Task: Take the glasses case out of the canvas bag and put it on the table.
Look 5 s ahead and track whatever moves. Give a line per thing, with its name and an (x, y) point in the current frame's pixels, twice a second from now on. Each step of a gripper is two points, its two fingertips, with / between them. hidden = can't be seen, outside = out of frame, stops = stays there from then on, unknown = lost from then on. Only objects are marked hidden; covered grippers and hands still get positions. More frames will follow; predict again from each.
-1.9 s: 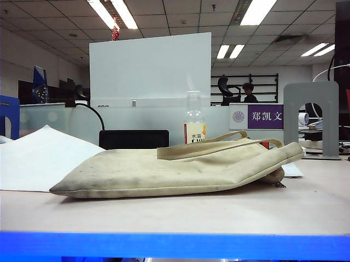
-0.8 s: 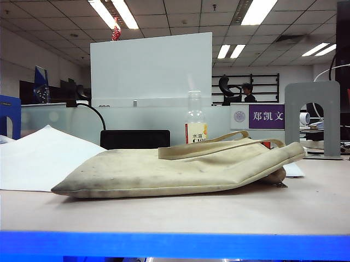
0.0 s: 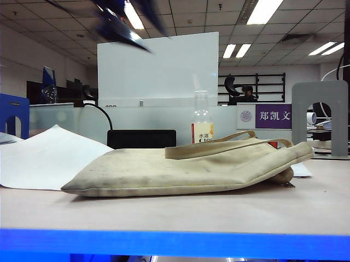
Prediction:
beige canvas bag: (190, 167) (168, 168) (177, 167) (185, 164) (195, 154) (182, 138) (178, 141) (159, 112) (166, 132) (162, 127) (149, 115)
white paper sheets: (52, 162) (35, 163) (40, 163) (44, 162) (48, 161) (48, 161) (45, 160) (46, 160) (45, 162) stops
robot's left gripper: (150, 46)/(168, 31) (151, 125)/(181, 115) (137, 157)/(159, 158) (193, 111)/(195, 110) (159, 1)/outside outside stops
robot's right gripper: outside outside outside outside outside (314, 6)/(315, 8) (247, 3)/(248, 5) (204, 104)/(204, 106) outside (223, 63)/(223, 65) (185, 70)/(186, 71)

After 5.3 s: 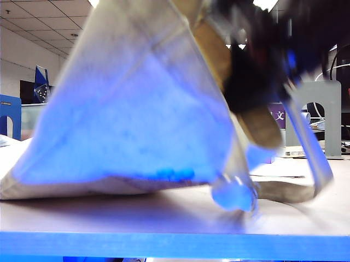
beige canvas bag: (141, 109) (125, 111) (130, 116) (124, 112) (115, 105) (108, 103) (105, 101) (97, 101) (87, 103) (80, 104) (129, 94)
robot's right gripper: (204, 117)/(205, 118) (171, 82)/(172, 83) (196, 61)/(197, 63) (216, 129)/(218, 130) (172, 122)/(174, 123) (120, 81)/(122, 82) (146, 123)/(147, 124) (115, 54)/(116, 56) (10, 58)/(13, 60) (50, 62)/(52, 63) (23, 127)/(26, 127)

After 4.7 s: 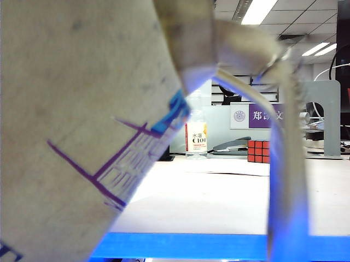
beige canvas bag: (77, 104) (169, 87) (164, 98) (99, 101) (115, 110) (169, 122) (238, 112) (213, 116) (241, 130) (243, 124) (232, 114)
white paper sheets: hidden (44, 174) (47, 176) hidden hidden (56, 177) (52, 177) stops
robot's right gripper: (34, 116)/(36, 116) (139, 92)/(140, 92) (157, 117)/(158, 117) (44, 84)/(47, 86) (167, 116)/(168, 116) (172, 159)/(173, 160) (220, 160)/(221, 160) (174, 170)/(175, 170) (225, 190)/(226, 190) (218, 204)/(219, 203) (198, 199)/(199, 198)

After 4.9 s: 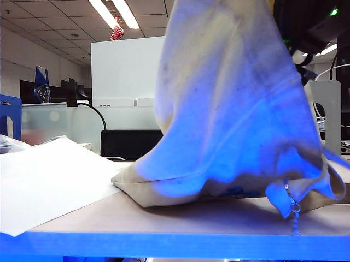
beige canvas bag: (232, 115) (232, 106) (214, 103) (199, 98) (219, 96) (239, 80) (257, 57) (275, 36) (288, 17) (252, 14) (222, 17)
white paper sheets: (52, 179) (56, 179) (57, 178) (57, 178) (57, 178) (57, 178) (58, 178) (59, 178) (58, 178) stops
robot's left gripper: outside outside outside outside outside outside (44, 57)/(46, 56) (165, 34)/(167, 31) outside outside outside
robot's right gripper: (196, 197)/(197, 197) (204, 202)/(235, 192) (173, 146)/(207, 146) (165, 168)/(197, 168) (185, 189)/(197, 188) (218, 59)/(220, 60) outside outside outside outside outside

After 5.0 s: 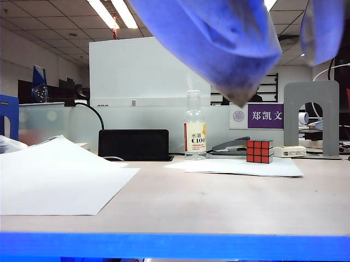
beige canvas bag: (221, 16) (236, 85) (262, 89) (292, 61) (274, 83) (259, 99) (245, 108) (257, 110) (278, 101) (272, 90) (278, 65)
robot's right gripper: outside outside outside outside (284, 38)/(313, 50) (310, 49)/(344, 60) (230, 34)/(265, 56) (301, 63)/(339, 71) outside outside outside

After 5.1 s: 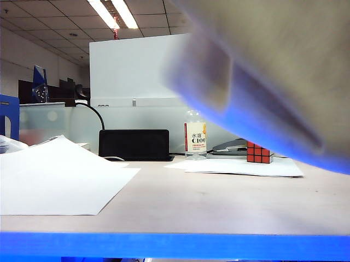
beige canvas bag: (282, 57) (296, 41) (240, 83) (134, 106) (39, 80) (53, 96) (140, 122) (185, 153) (197, 161) stops
white paper sheets: (56, 179) (56, 179) (55, 179) (53, 177) (46, 172) (42, 179) (117, 187) (113, 188) stops
robot's left gripper: outside outside outside outside outside outside outside outside outside (203, 40)/(210, 39) (221, 85)/(227, 83)

